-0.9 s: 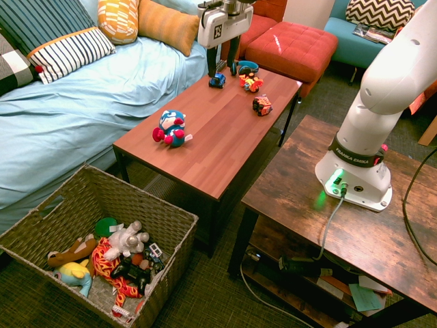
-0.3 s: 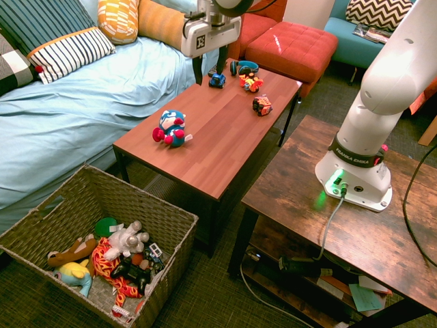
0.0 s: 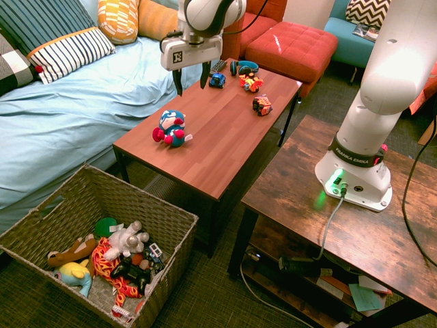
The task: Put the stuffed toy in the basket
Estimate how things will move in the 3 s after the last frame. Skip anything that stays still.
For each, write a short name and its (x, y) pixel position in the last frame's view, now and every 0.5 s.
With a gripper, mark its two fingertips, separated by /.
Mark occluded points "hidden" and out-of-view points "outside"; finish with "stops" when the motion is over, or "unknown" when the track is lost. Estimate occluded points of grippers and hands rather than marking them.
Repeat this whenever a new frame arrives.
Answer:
blue and red stuffed toy: (171, 129) (171, 129) (173, 129) (174, 129) (160, 146) (140, 171) (119, 197)
gripper: (200, 87)/(180, 93) (181, 109)/(162, 115) (178, 117)/(160, 123) (177, 118)/(162, 123) (160, 114)/(152, 117) (120, 138)/(111, 144) (104, 183)/(96, 190)

